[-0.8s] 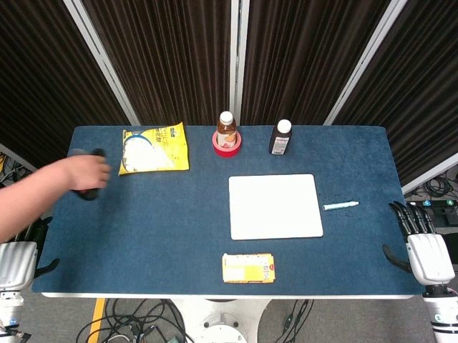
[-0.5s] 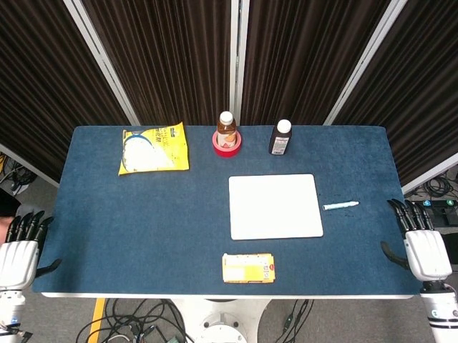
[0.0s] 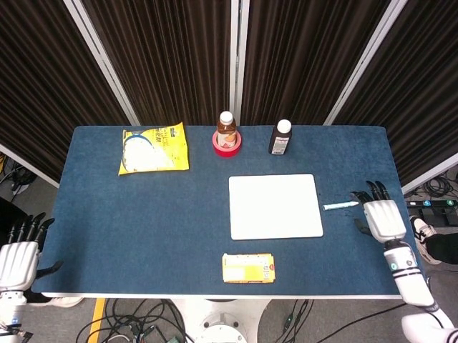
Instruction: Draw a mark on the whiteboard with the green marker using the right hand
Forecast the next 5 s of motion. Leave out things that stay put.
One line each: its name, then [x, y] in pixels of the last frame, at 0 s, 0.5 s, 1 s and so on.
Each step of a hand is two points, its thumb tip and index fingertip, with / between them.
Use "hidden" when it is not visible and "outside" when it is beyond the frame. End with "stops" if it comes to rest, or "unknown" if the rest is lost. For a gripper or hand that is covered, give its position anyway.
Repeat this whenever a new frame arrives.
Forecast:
green and white marker: [341, 206] [341, 206] [341, 206] [340, 205] [330, 202] [284, 201] [268, 197] [252, 205] [251, 207] [253, 204] [263, 208]
right robot hand: [356, 220]/[352, 192] [336, 212]/[331, 191] [333, 211]/[328, 193] [329, 209]/[324, 194] [319, 205]/[315, 192] [281, 200]/[278, 191] [265, 195]/[263, 186] [250, 204]/[247, 195] [250, 207]/[247, 198] [252, 204]/[249, 195] [262, 209]/[258, 200]

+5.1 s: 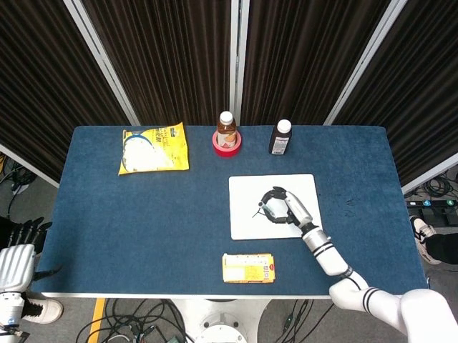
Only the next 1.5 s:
green and white marker: [267, 210] [304, 202] [346, 204] [342, 207]
right robot hand: [266, 211]/[261, 202] [295, 207]/[291, 199] [337, 209]/[331, 194] [335, 212]/[326, 198]

